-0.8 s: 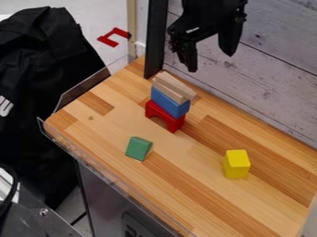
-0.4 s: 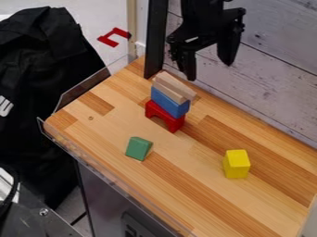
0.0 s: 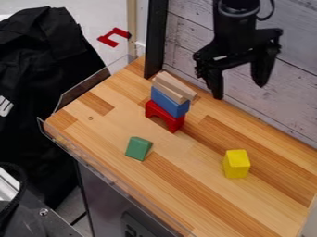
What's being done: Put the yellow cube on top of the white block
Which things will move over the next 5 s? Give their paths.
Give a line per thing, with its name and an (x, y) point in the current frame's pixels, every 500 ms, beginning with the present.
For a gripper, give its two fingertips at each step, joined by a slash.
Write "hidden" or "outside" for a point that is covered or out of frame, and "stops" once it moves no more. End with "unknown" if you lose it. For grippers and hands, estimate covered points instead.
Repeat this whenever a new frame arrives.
yellow cube: (236, 164) (236, 164) (236, 164) (236, 164) (236, 164) (236, 164) (236, 164) (232, 164) (241, 128) (237, 41) (215, 47)
black robot gripper: (218, 98)/(261, 86) (213, 108)/(257, 104) (209, 118)/(253, 122) (221, 132)/(266, 132) (224, 147)/(266, 144) (220, 156)/(258, 152) (215, 160)/(252, 155) (218, 163)/(245, 159) (226, 127)/(255, 120) (219, 43)/(248, 30) (198, 48)/(225, 37)

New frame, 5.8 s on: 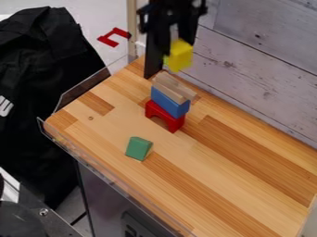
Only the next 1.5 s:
yellow cube: (178, 55) (178, 60) (177, 65) (176, 70)
black robot gripper: (164, 56)/(187, 46) (164, 61)/(186, 51) (165, 66)/(185, 56) (165, 71)/(184, 61)

